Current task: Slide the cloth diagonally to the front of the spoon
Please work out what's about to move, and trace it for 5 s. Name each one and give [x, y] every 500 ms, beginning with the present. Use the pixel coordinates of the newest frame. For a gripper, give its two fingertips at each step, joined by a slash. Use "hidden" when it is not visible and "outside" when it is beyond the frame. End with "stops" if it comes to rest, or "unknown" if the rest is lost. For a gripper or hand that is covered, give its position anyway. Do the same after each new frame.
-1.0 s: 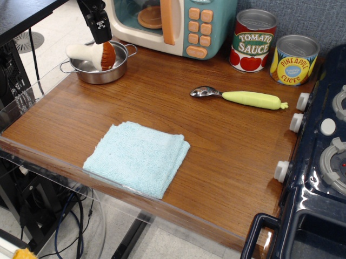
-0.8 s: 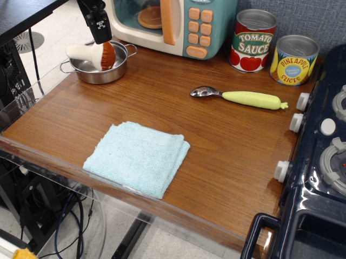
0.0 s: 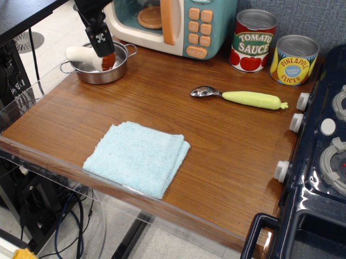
light blue folded cloth: [138, 158] [138, 158] [138, 158] [138, 158] [138, 158] [157, 156] [218, 150] [240, 146] [249, 143] stops
black robot gripper: [106, 56]/[108, 53] [112, 79]/[113, 76] [119, 131]/[121, 127] [127, 161]/[129, 157] [128, 172]/[130, 168] [151, 168]/[151, 163] [215, 159]/[214, 155] [240, 150]/[239, 145] [254, 138]/[253, 134] [251, 104]/[250, 100] [242, 98]/[241, 94]

